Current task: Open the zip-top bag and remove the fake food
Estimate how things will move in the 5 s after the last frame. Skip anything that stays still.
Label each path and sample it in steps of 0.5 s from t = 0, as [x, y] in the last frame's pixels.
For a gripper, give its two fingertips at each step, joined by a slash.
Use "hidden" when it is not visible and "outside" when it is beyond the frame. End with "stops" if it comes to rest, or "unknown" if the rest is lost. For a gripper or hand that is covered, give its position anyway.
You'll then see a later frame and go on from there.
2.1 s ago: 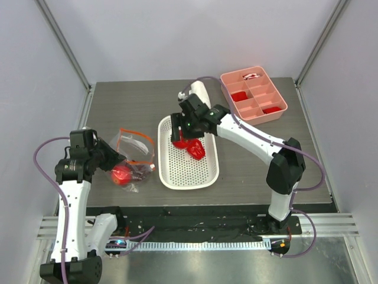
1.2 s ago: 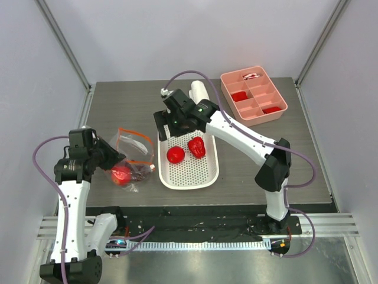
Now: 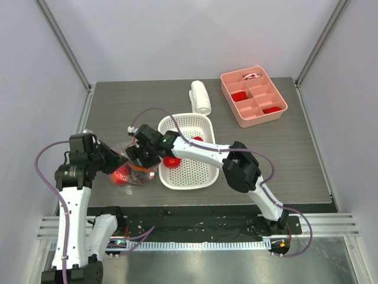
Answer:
clear zip-top bag with orange seal: [132, 166] [132, 166] [133, 167] [133, 163] [133, 164] [133, 164] [133, 163] [132, 161] [133, 166] [132, 174] [128, 176]
red fake tomato: [172, 160] [172, 160] [172, 160] [172, 160] [172, 160] [175, 166] [186, 175] [203, 170] [203, 166] [203, 166] hidden
bunch of purple fake grapes: [136, 174] [136, 173] [135, 164] [137, 146] [170, 119] [180, 134] [179, 154] stops
red fake apple: [120, 175] [120, 175] [120, 178] [123, 175] [123, 175] [123, 175] [123, 174] [123, 174] [129, 182] [126, 184] [125, 185]
red fake apple: hidden [116, 156] [117, 158] [121, 157] [122, 157] [122, 157] [122, 157] [122, 157] [121, 166] [119, 168] [114, 168]
robot's left gripper: [127, 159]/[127, 159] [128, 161]/[128, 161] [127, 165]/[127, 165] [126, 166]/[126, 166] [125, 166]/[125, 166] [126, 165]/[126, 165] [125, 161]/[125, 161] [124, 157]/[124, 157] [123, 154]/[123, 154] [122, 173]/[122, 173] [120, 179]/[120, 179]
robot's right gripper: [133, 174]/[145, 168] [138, 173]/[140, 172] [130, 159]/[131, 158] [139, 132]/[140, 132] [169, 104]/[171, 104] [175, 126]/[184, 125] [151, 129]/[162, 125] [130, 148]/[134, 147] [127, 165]/[134, 162] [125, 187]/[137, 178] [119, 190]/[133, 179]

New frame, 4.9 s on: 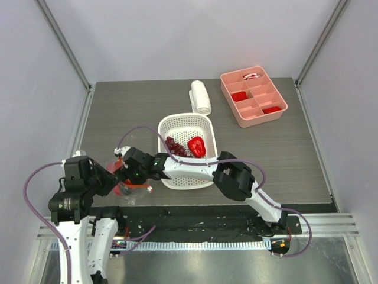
clear zip-top bag with orange seal: [129, 177] [125, 175] [136, 168] [135, 168] [134, 168] [137, 166] [134, 165] stops
red fake tomato: hidden [203, 166] [203, 166] hidden hidden [205, 167] [205, 166] [206, 166] [206, 166] [198, 172] [189, 176]
red fake apple: [123, 187] [128, 180] [138, 176] [135, 175] hidden [136, 169] [125, 162] [146, 147] [176, 130] [185, 132] [185, 136]
red fake apple: [116, 169] [109, 166] [127, 162] [124, 162] [124, 158] [134, 156] [136, 165] stops
robot's left gripper: [120, 178]/[120, 178] [121, 180]/[121, 180] [122, 169]/[122, 169] [122, 181]/[122, 181] [122, 183]/[122, 183] [120, 175]/[120, 175] [115, 160]/[115, 160] [113, 161]/[113, 161] [113, 160]/[113, 160] [118, 159]/[118, 159] [119, 159]/[119, 159]
robot's right gripper: [122, 192]/[136, 181] [117, 188]/[131, 176] [131, 177]/[146, 164] [132, 182]/[146, 169] [133, 178]/[144, 167] [133, 178]/[143, 165] [122, 178]/[125, 171] [125, 146]/[129, 143] [160, 119]/[172, 120] [179, 140]/[196, 137] [139, 137]/[147, 131]

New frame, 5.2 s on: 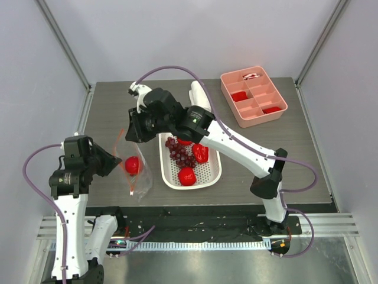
clear zip-top bag with orange seal: [133, 165] [136, 166] [137, 167] [134, 167] [135, 166] [133, 166] [128, 167] [122, 171] [123, 172] [128, 167] [130, 164]
red fake apple: [133, 165] [134, 166] [133, 166] [129, 165] [129, 166] [125, 168] [117, 172] hidden hidden [116, 169] [114, 164]
robot's left gripper: [120, 159]/[120, 159] [123, 160]/[123, 160] [126, 165]/[126, 165] [128, 163]/[128, 163] [126, 164]/[126, 164] [123, 169]/[123, 169] [122, 178]/[122, 178] [123, 187]/[123, 187] [121, 188]/[121, 188] [120, 185]/[120, 185] [118, 181]/[118, 181]
robot's right gripper: [128, 137]/[130, 136] [128, 161]/[128, 161] [124, 161]/[125, 161] [117, 160]/[118, 160] [121, 160]/[122, 159] [118, 168]/[122, 166] [116, 179]/[130, 167] [112, 182]/[126, 167] [112, 181]/[121, 170] [114, 176]/[124, 165] [117, 174]/[126, 171]

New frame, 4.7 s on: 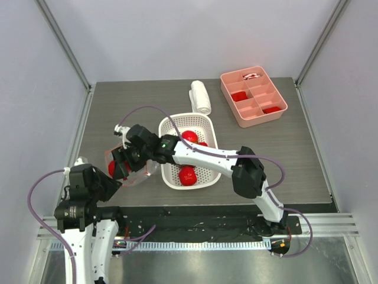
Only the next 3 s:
clear zip-top bag with orange seal: [131, 165] [128, 163] [126, 159] [127, 152] [128, 144] [129, 135] [133, 134]
red fake apple: [189, 138] hidden [189, 138] [190, 138] [192, 137] [194, 137] [199, 134]
red fake apple: [118, 168] [112, 160] [120, 141] [141, 127] [159, 128] [177, 129] [181, 131]
robot's left gripper: [120, 183]/[120, 183] [117, 178]/[117, 178] [118, 170]/[118, 170] [112, 158]/[112, 158] [117, 142]/[117, 142] [114, 123]/[120, 113] [150, 108]/[165, 101]
robot's right gripper: [116, 177]/[127, 170] [115, 173]/[120, 172] [109, 150]/[111, 149] [169, 140]/[183, 139] [175, 135]/[188, 130] [170, 131]/[188, 124] [193, 125]/[214, 121]

